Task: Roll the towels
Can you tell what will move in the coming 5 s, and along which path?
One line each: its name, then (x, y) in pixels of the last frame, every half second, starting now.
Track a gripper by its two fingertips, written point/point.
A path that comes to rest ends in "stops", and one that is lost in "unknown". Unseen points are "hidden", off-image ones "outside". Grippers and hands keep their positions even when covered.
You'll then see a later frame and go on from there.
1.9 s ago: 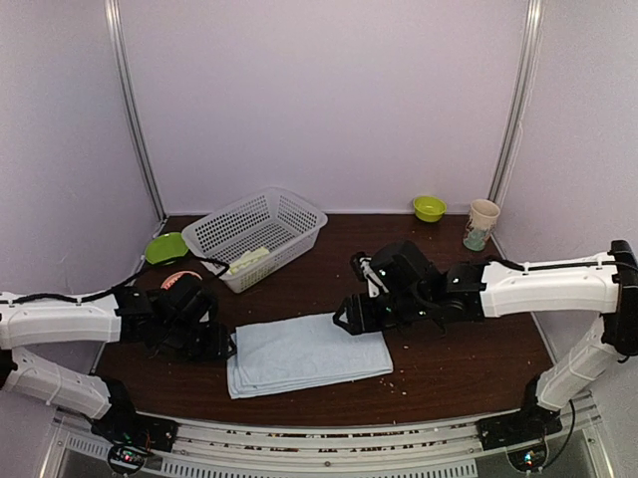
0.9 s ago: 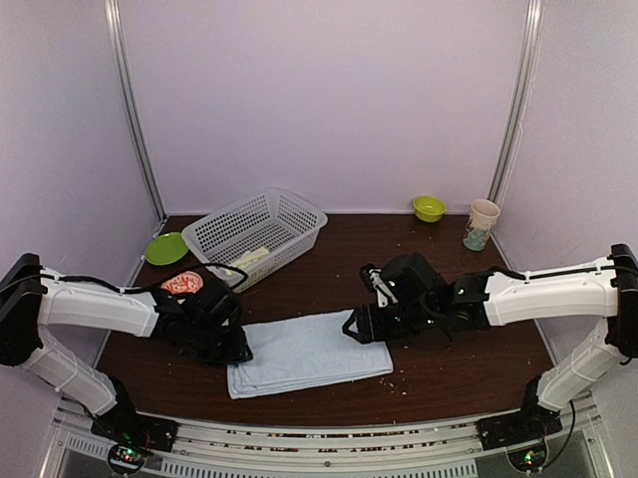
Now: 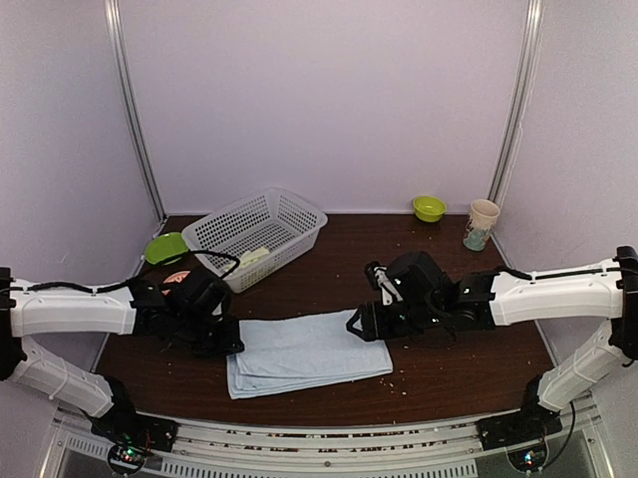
light blue towel: (308, 353) (293, 357) (290, 359) (300, 355) (324, 350) (333, 351) (325, 352) (320, 355) stops
robot's left gripper: (241, 348)/(242, 348) (225, 361)/(226, 361) (219, 372)/(220, 372) (220, 372)/(221, 372) (266, 350)/(267, 350) (259, 352)/(259, 352) (254, 350)/(254, 350) (234, 350)/(256, 351) (238, 316)/(263, 317) (247, 324)/(262, 325) (251, 330)/(263, 331)
robot's right gripper: (348, 326)/(367, 324) (356, 328)/(377, 329) (353, 332)/(371, 336) (358, 336)/(359, 336) (409, 331)/(411, 331) (407, 330)/(428, 332) (396, 361)/(405, 360) (391, 374)/(407, 372) (394, 359)/(412, 356) (397, 350)/(415, 348) (396, 347)/(414, 345)

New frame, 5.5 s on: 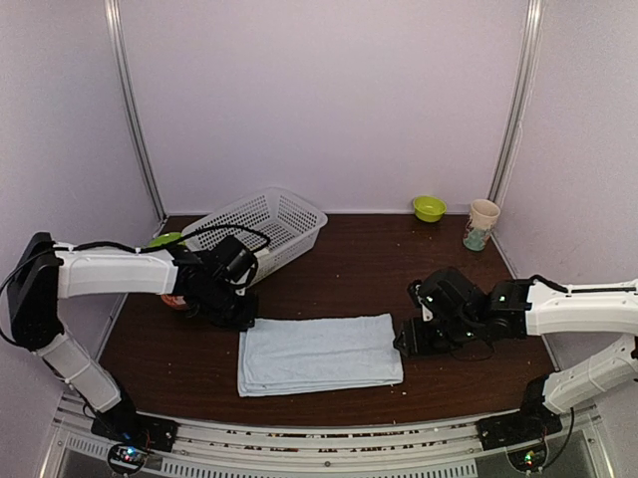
light blue towel: (319, 355) (305, 360) (302, 360) (302, 360) (303, 360) (331, 349) (357, 341) (357, 343) (352, 348) stops
robot's left gripper: (251, 324)/(252, 324) (233, 345)/(234, 345) (216, 347)/(237, 349) (249, 323)/(256, 323) (252, 361)/(252, 361) (269, 351)/(269, 352) (310, 329)/(310, 330) (309, 338)/(309, 338) stops
robot's right gripper: (395, 344)/(413, 343) (381, 357)/(398, 356) (380, 370)/(398, 367) (383, 347)/(402, 348) (369, 344)/(384, 348) (392, 341)/(394, 341) (429, 336)/(431, 336) (405, 327)/(406, 327) (382, 348)/(389, 348) (368, 334)/(388, 335) (388, 346)/(389, 346)

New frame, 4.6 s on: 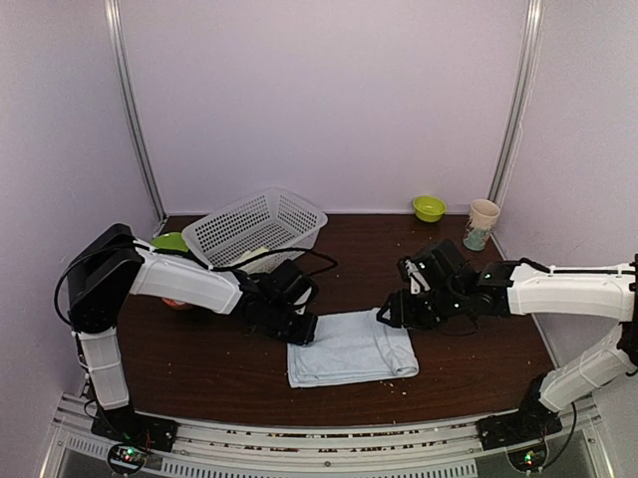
light blue towel: (351, 349) (351, 349) (352, 349) (341, 353) (338, 354) stops
robot's left gripper: (312, 340)/(312, 340) (312, 340)/(312, 340) (312, 344)/(312, 344) (302, 328)/(320, 332) (338, 325)/(358, 326) (346, 327)/(366, 324) (358, 326)/(365, 324) (374, 314)/(374, 314) (358, 325)/(368, 322) (339, 318)/(353, 316) (376, 307)/(376, 307)
robot's right gripper: (378, 318)/(394, 319) (385, 361)/(386, 361) (375, 347)/(391, 348) (407, 348)/(422, 349) (404, 347)/(419, 350) (408, 343)/(422, 346) (412, 341)/(427, 344) (410, 346)/(425, 349) (402, 355)/(417, 356) (387, 352)/(398, 353) (379, 367)/(385, 367)

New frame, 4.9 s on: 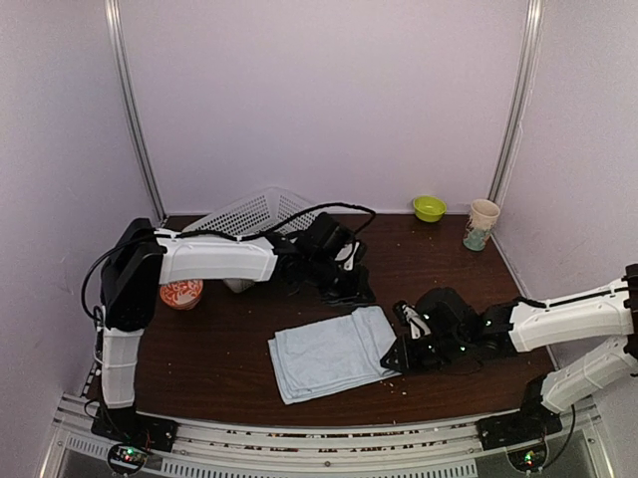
light blue towel: (336, 355) (335, 355) (334, 355) (333, 355) (333, 355) (335, 355) (343, 353) (349, 352) (351, 354) (348, 355) (345, 357)
robot's left gripper: (373, 301)/(374, 301) (362, 328)/(363, 328) (357, 325)/(368, 323) (332, 293)/(349, 290) (269, 343)/(282, 345) (278, 354)/(287, 356) (289, 358)/(297, 360) (296, 360)/(302, 361) (299, 361)/(299, 361) stops
robot's right gripper: (381, 364)/(387, 364) (374, 378)/(379, 378) (370, 357)/(389, 355) (399, 339)/(425, 343) (385, 348)/(405, 353) (385, 351)/(390, 353) (396, 335)/(398, 335) (390, 341)/(392, 340) (404, 336)/(406, 335) (396, 340)/(397, 339) (382, 344)/(388, 340)

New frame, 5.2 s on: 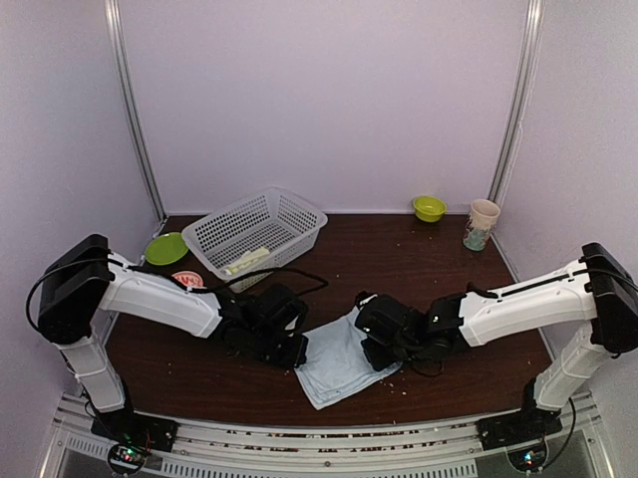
robot's left gripper: (303, 361)/(304, 362) (304, 362)/(305, 362) (290, 354)/(300, 357) (325, 325)/(332, 326) (337, 318)/(343, 318) (342, 328)/(346, 326) (335, 333)/(337, 332) (334, 335)/(335, 334) (333, 335)/(334, 335) (334, 336)/(335, 336) (321, 340)/(330, 338)
robot's right gripper: (371, 345)/(374, 343) (351, 361)/(362, 354) (338, 373)/(354, 364) (334, 370)/(352, 362) (333, 369)/(351, 362) (335, 369)/(355, 361) (354, 357)/(364, 353) (354, 373)/(371, 365) (371, 342)/(391, 341) (366, 352)/(372, 355) (374, 343)/(377, 343)

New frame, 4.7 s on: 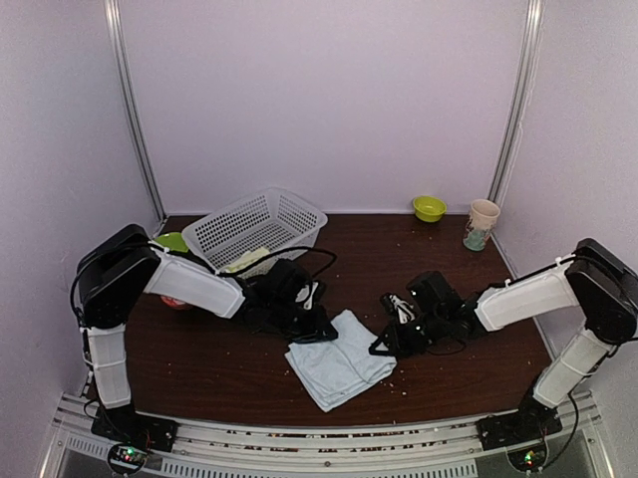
robot's left gripper: (332, 337)/(336, 336) (312, 341)/(322, 340) (304, 352)/(313, 351) (308, 352)/(314, 351) (307, 352)/(314, 352) (298, 356)/(306, 356) (281, 353)/(291, 353) (303, 334)/(313, 334) (310, 343)/(314, 343) (313, 345)/(314, 345) (311, 349)/(312, 349)
robot's right gripper: (371, 351)/(373, 351) (376, 344)/(378, 343) (370, 343)/(373, 342) (355, 350)/(362, 346) (331, 362)/(348, 353) (317, 371)/(335, 363) (309, 377)/(327, 368) (304, 379)/(325, 370) (304, 379)/(327, 370) (328, 352)/(351, 347) (329, 365)/(352, 364)

